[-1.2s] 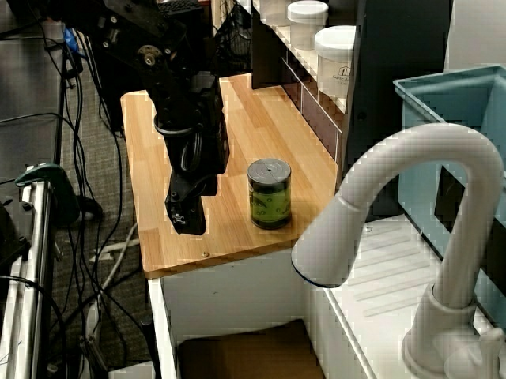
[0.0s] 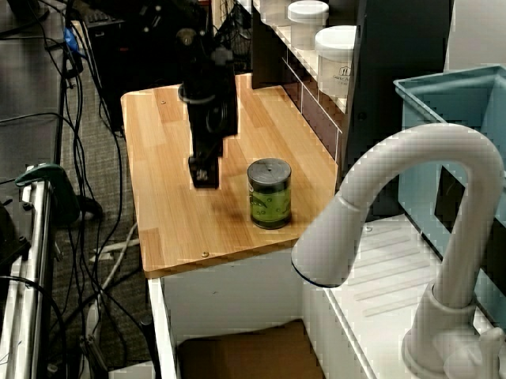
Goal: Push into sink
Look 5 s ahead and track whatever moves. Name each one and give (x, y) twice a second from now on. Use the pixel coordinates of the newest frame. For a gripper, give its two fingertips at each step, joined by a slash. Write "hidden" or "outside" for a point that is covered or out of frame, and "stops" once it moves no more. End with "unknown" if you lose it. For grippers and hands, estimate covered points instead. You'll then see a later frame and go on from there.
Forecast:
green-labelled tin can: (270, 194) (270, 194) (270, 194) (270, 194) (270, 194) (270, 194) (270, 194) (272, 199) (276, 216) (283, 266) (289, 329)
black robot gripper: (206, 188)/(206, 185) (210, 156)/(210, 153) (240, 129)/(240, 126) (244, 118)/(244, 114) (247, 126)/(247, 123) (253, 129)/(253, 126) (255, 143)/(255, 140) (261, 163)/(261, 160) (270, 188)/(270, 185) (265, 217)/(265, 213) (252, 244)/(252, 240)

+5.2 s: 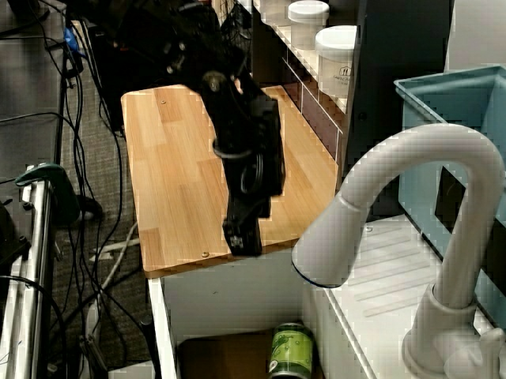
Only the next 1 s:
black robot gripper: (247, 255)/(247, 251) (244, 245)/(244, 241) (244, 242)/(244, 238)

